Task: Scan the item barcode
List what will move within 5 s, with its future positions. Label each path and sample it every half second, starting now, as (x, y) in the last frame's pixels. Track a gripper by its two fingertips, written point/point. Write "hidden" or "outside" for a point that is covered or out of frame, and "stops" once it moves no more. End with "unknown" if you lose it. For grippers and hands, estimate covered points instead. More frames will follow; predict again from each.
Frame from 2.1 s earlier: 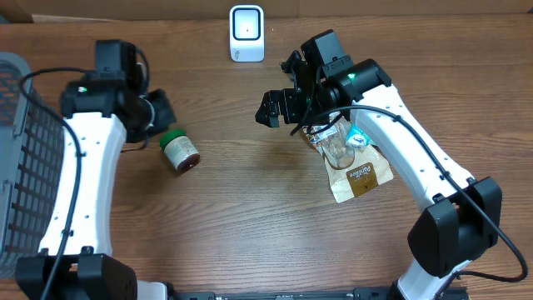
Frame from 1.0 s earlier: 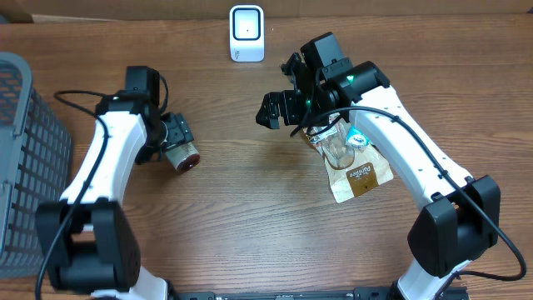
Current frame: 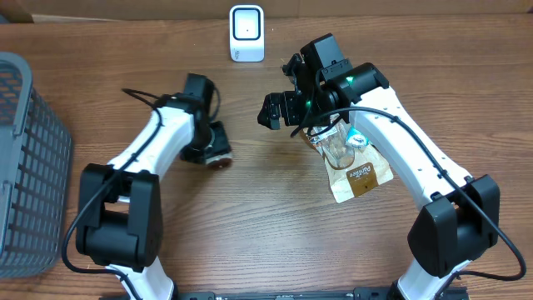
green-lidded jar: (217, 149) (227, 150) (226, 150) (233, 151) (230, 150) (234, 151) (237, 152) (240, 154) (239, 154) (237, 153) (234, 153)
robot's left gripper: (210, 156)/(222, 152) (200, 149)/(224, 140) (148, 123)/(177, 107) (165, 135)/(171, 132) (191, 134)/(196, 132) (213, 150)/(217, 149) (214, 152)/(219, 151) (213, 152)/(218, 151) (218, 153)/(223, 151) (171, 152)/(190, 142) (159, 153)/(185, 140)
robot's right gripper: (261, 121)/(296, 118) (261, 121)/(295, 118) (257, 117)/(293, 121) (247, 142)/(270, 145) (250, 145)/(271, 149) (251, 148)/(273, 152) (253, 149)/(269, 151) (248, 147)/(263, 148) (235, 152)/(254, 151) (238, 141)/(265, 145) (233, 145)/(259, 149)

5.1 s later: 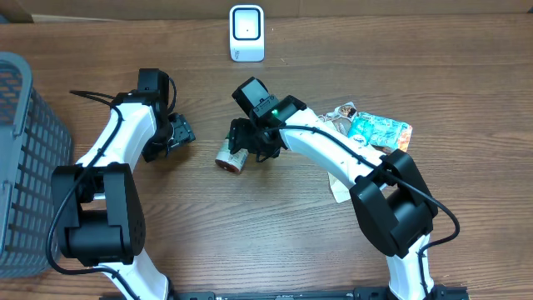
green-lidded jar: (234, 152) (233, 151) (231, 149) (233, 152) (233, 153) (237, 158) (247, 163) (258, 162) (263, 159) (269, 156) (269, 156)
robot's right gripper: (233, 145)/(258, 148) (231, 142)/(255, 146) (230, 136)/(247, 141) (227, 142)/(251, 146) (225, 142)/(246, 145) (224, 146)/(249, 149) (234, 151)/(258, 151) (246, 150)/(271, 150) (241, 135)/(269, 130) (266, 141)/(291, 134) (297, 135)/(315, 134)

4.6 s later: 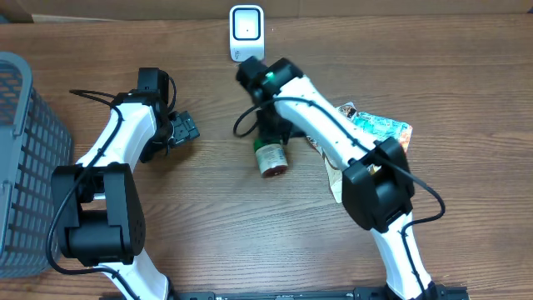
green-lidded jar: (270, 156) (269, 156) (259, 157) (246, 158) (233, 155) (231, 154) (233, 157) (235, 159) (234, 161) (224, 160) (226, 160)
robot's right gripper: (276, 138)/(297, 134) (295, 138)/(313, 137) (278, 165)/(293, 163) (264, 175)/(279, 174) (245, 172)/(260, 173) (246, 160)/(261, 162) (255, 135)/(276, 127) (232, 154)/(252, 139) (232, 155)/(246, 148) (236, 151)/(241, 151) (243, 150)/(244, 150)

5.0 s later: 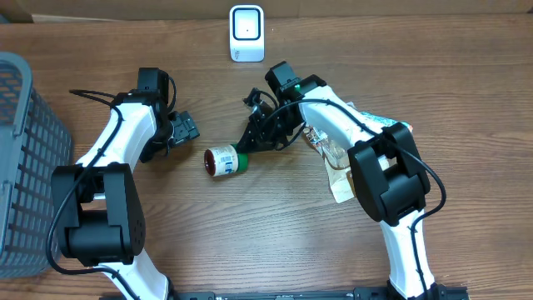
green-lidded jar: (226, 160) (235, 146) (245, 132) (255, 118) (260, 116) (265, 114) (271, 112) (280, 126) (275, 136) (263, 144) (263, 145)
robot's right gripper: (243, 150)/(244, 150) (260, 145)/(262, 145) (272, 139)/(274, 139) (269, 112)/(271, 112) (274, 100)/(276, 100) (277, 96)/(279, 96) (269, 116)/(270, 116) (274, 129)/(275, 128) (272, 139)/(276, 136) (252, 165)/(270, 148) (256, 134)/(289, 111)

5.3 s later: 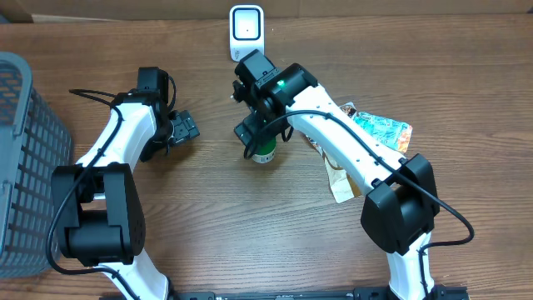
green-lidded jar: (263, 145) (263, 145) (263, 145) (259, 142) (264, 141) (269, 140) (274, 139) (272, 138) (265, 140) (258, 102) (264, 58)
gray plastic basket: (33, 165) (31, 163) (23, 161) stops
robot's left gripper: (155, 152)/(189, 135) (120, 152)/(151, 130) (120, 138)/(152, 121) stops
robot's right gripper: (249, 145)/(279, 119) (249, 152)/(272, 128) (259, 144)/(267, 136) (252, 141)/(269, 132) (261, 131)/(292, 135) (259, 140)/(295, 127) (266, 148)/(287, 128) (266, 138)/(278, 126) (263, 141)/(279, 131) (256, 88)/(273, 86) (278, 54)/(283, 56)

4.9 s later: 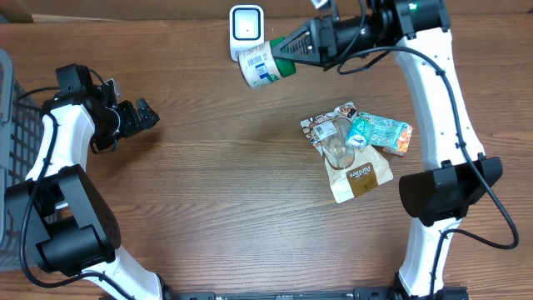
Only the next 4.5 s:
green-lidded jar: (266, 63) (254, 36) (243, 15) (250, 8) (250, 8) (241, 29) (230, 56) (268, 104) (320, 144) (348, 139)
beige and brown pouch: (346, 153) (346, 153) (346, 153) (346, 153) (346, 153) (346, 153) (346, 153) (346, 153) (354, 151) (377, 144)
teal packet: (380, 133) (380, 133) (380, 133) (380, 133) (380, 133) (380, 133) (380, 133) (380, 133) (388, 132) (410, 132)
robot's right gripper: (278, 55)/(284, 57) (256, 66)/(271, 59) (249, 12)/outside (248, 12)/outside (249, 16)/outside (246, 19)/(254, 1) (225, 55)/(238, 38) (260, 133)/(275, 122) (316, 134)/(335, 129) (337, 130)/(376, 129)

